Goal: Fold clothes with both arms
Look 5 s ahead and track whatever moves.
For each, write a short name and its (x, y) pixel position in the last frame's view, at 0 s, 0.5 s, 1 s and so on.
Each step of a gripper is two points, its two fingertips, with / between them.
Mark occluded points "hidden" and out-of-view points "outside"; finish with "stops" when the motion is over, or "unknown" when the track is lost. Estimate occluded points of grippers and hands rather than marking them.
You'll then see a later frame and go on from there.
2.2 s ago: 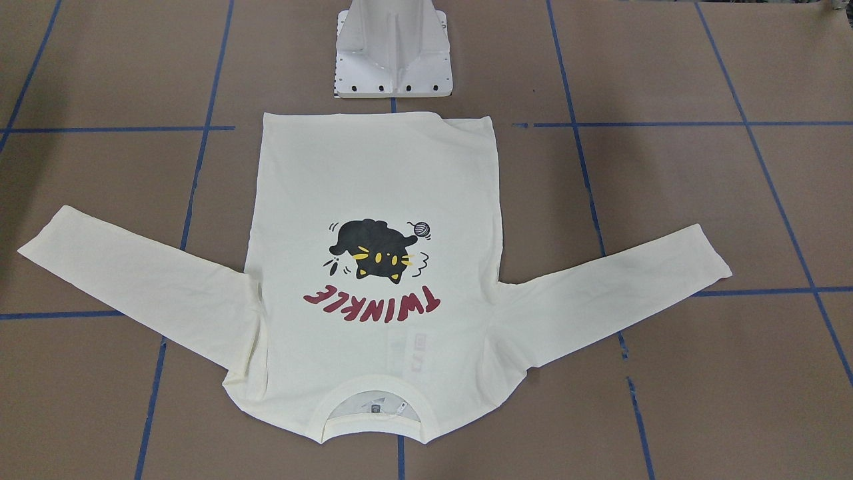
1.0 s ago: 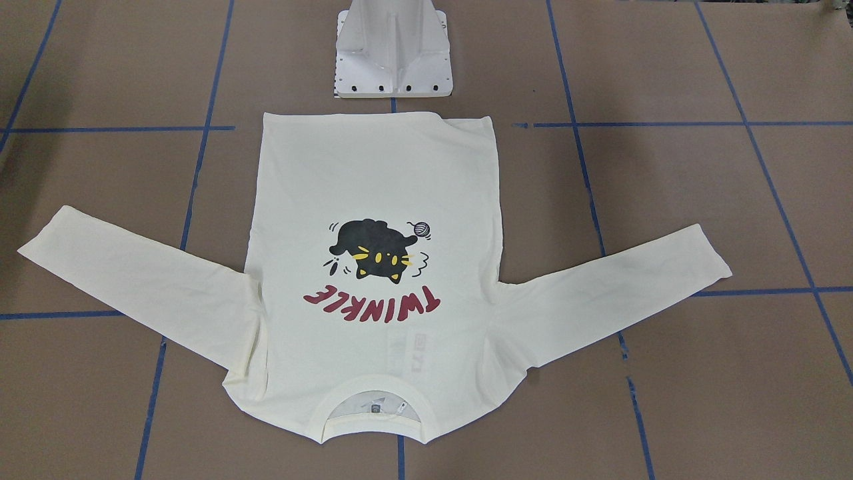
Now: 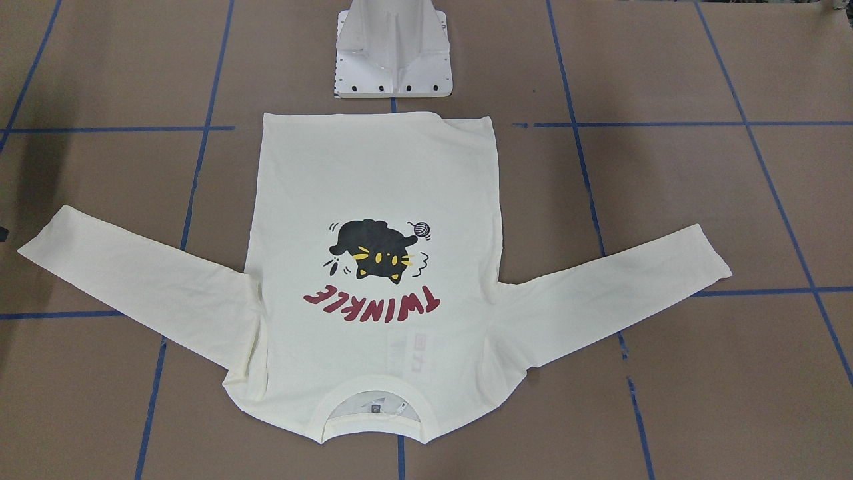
cream long-sleeve shirt: (377, 275) (377, 275) (377, 275) (378, 275) (379, 275) (385, 275) (397, 276) (401, 276) stops
robot's left gripper: outside outside outside outside outside outside outside outside outside/(849, 169) (818, 227)/(776, 217) (770, 258)/(734, 254)
robot's right gripper: (5, 239)/outside (45, 266)/(3, 266) (47, 255)/(12, 257) (38, 248)/(28, 248) (45, 243)/(45, 243) (148, 249)/(148, 249) (337, 242)/(337, 242) (482, 236)/(481, 236) (512, 242)/(501, 243) (517, 235)/(468, 236) (387, 239)/(340, 236)

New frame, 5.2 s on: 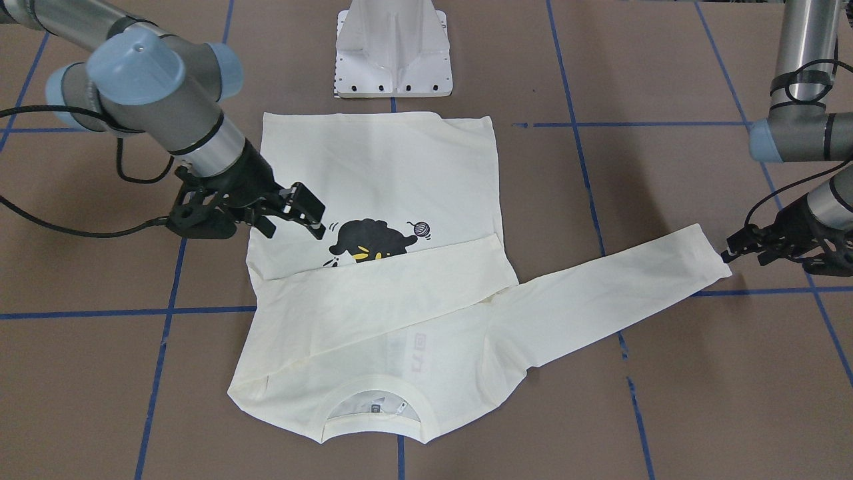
cream long-sleeve shirt: (405, 276) (405, 276) (405, 276) (405, 276) (405, 276) (405, 276) (405, 276) (404, 276) (399, 276) (392, 276) (384, 275)
robot's left gripper: (758, 262)/(723, 259) (737, 265)/(706, 263) (721, 266)/(709, 266) (711, 266)/(711, 266) (734, 274)/(715, 273) (731, 272)/(702, 271) (724, 271)/(702, 270) (703, 268)/(701, 268) (672, 253)/(671, 253) (557, 231)/(557, 231) (385, 243)/(385, 243)
robot's right gripper: (325, 236)/(279, 235) (270, 229)/(225, 230) (265, 228)/(221, 229) (264, 229)/(219, 229) (261, 228)/(216, 228) (257, 225)/(212, 226) (256, 223)/(212, 224) (256, 223)/(211, 224) (250, 224)/(206, 223) (179, 223)/(134, 224) (89, 215)/(43, 220)

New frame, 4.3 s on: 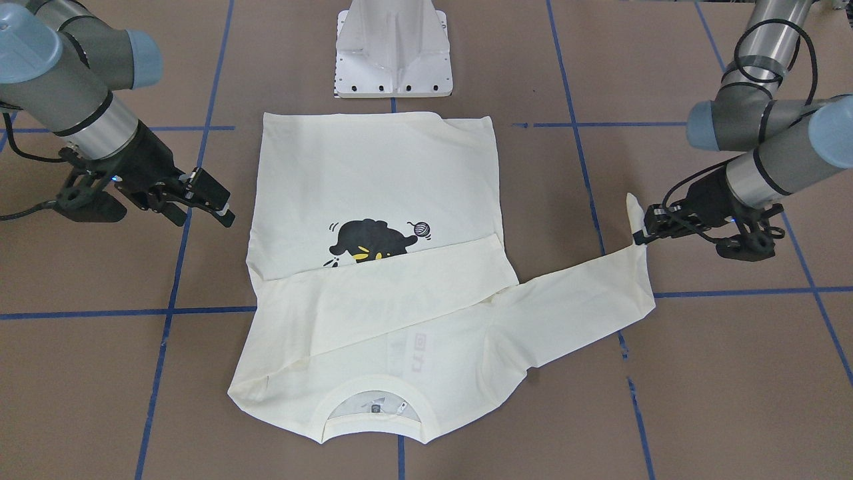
cream long-sleeve shirt: (396, 276) (388, 276) (379, 275) stops
robot's left gripper: (631, 241)/(630, 241) (465, 234)/(465, 234) (323, 239)/(323, 239) (263, 236)/(262, 236) (251, 230)/(235, 230) (313, 195)/(268, 193) (435, 155)/(393, 144) (458, 155)/(417, 145) (465, 160)/(424, 151) (467, 162)/(426, 153) (472, 164)/(432, 156)
robot's right gripper: (228, 224)/(184, 224) (118, 220)/(72, 223) (81, 213)/(35, 218) (78, 211)/(33, 215) (83, 207)/(39, 211) (151, 173)/(110, 176) (265, 143)/(229, 137) (291, 124)/(263, 116) (289, 124)/(262, 114) (280, 124)/(268, 120) (270, 122)/(269, 121)

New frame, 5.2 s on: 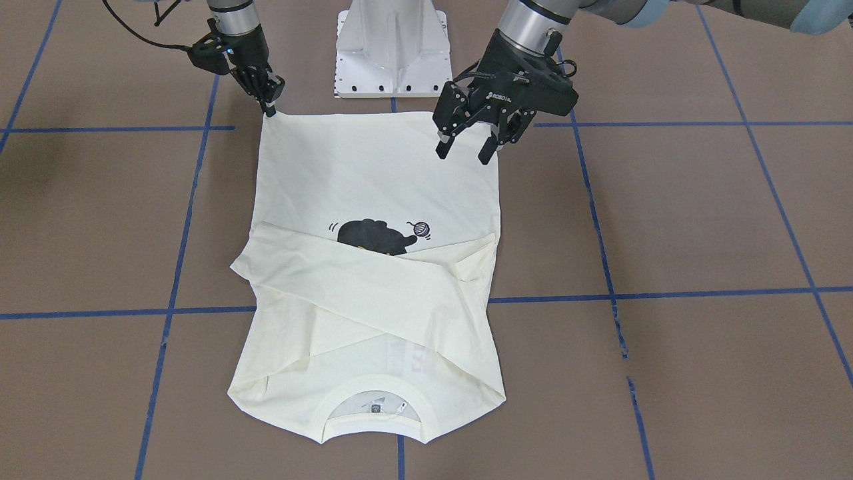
robot's left gripper: (481, 162)/(443, 157) (506, 144)/(476, 149) (495, 121)/(472, 128) (493, 116)/(473, 123) (492, 117)/(475, 123) (488, 120)/(481, 123) (482, 113)/(481, 113) (487, 86)/(486, 86) (482, 64)/(481, 64) (475, 74)/(475, 74) (497, 162)/(497, 162)
robot's right gripper: (272, 118)/(271, 117) (272, 110)/(271, 110) (268, 110)/(268, 110) (269, 109)/(269, 109) (270, 108)/(269, 108) (270, 108)/(269, 108) (270, 107)/(269, 106) (267, 92)/(266, 92) (264, 82)/(263, 81) (272, 96)/(271, 96) (257, 174)/(256, 174)

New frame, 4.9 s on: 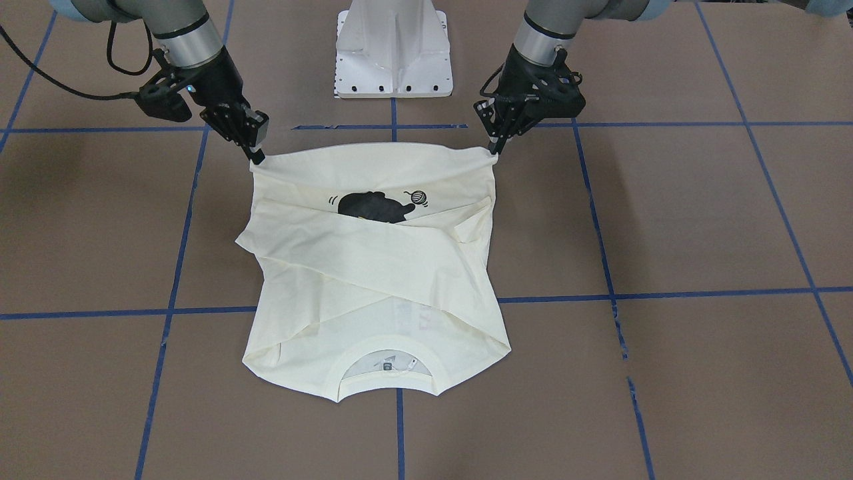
cream long-sleeve shirt: (376, 264) (376, 279) (376, 292) stops
robot's left gripper: (494, 154)/(493, 154) (512, 233)/(511, 233) (516, 286)/(515, 286) (526, 301)/(525, 301) (529, 312)/(528, 312) (529, 319)/(526, 320) (524, 316)/(511, 319) (527, 307)/(502, 312) (528, 305)/(504, 310) stops
robot's right gripper: (260, 164)/(259, 164) (239, 272)/(237, 272) (228, 323)/(226, 322) (229, 342)/(228, 341) (228, 347)/(227, 346) (238, 348)/(234, 347) (257, 338)/(238, 332) (257, 272)/(229, 261) (257, 250)/(231, 236) (266, 237)/(242, 223) (260, 228)/(242, 218)

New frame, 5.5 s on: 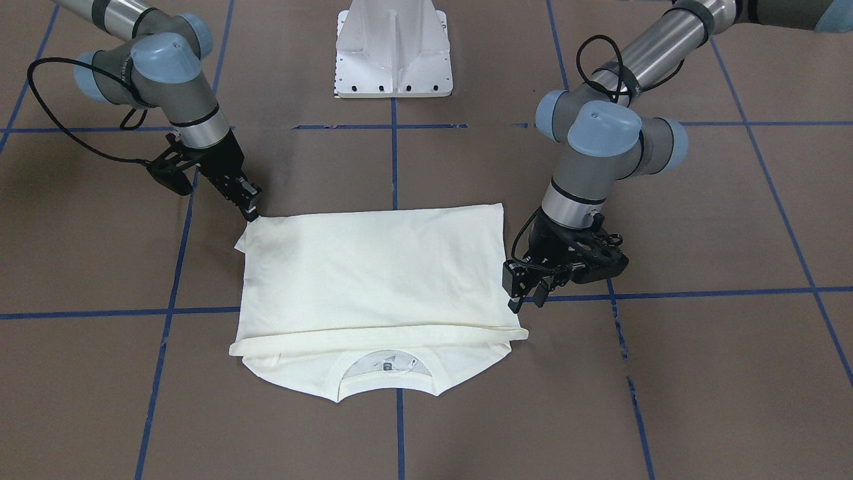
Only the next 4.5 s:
cream long-sleeve shirt: (376, 295) (342, 258) (310, 220) (299, 174) (296, 160) (296, 160) (296, 160) (311, 180) (348, 230) (368, 256)
robot's left gripper: (536, 305)/(513, 310) (534, 302)/(512, 307) (506, 274)/(483, 275) (468, 222)/(446, 223) (448, 168)/(425, 171) (435, 157)/(412, 162) (431, 165)/(411, 170) (427, 187)/(425, 187) (472, 262)/(469, 262) (465, 372)/(461, 373)
robot's right gripper: (254, 220)/(253, 220) (245, 202)/(245, 202) (247, 92)/(246, 92) (273, 28)/(262, 25) (261, 81)/(230, 71) (255, 169)/(224, 159) (255, 196)/(223, 185) (252, 203)/(220, 190) (254, 202)/(222, 190) (261, 199)/(229, 188)

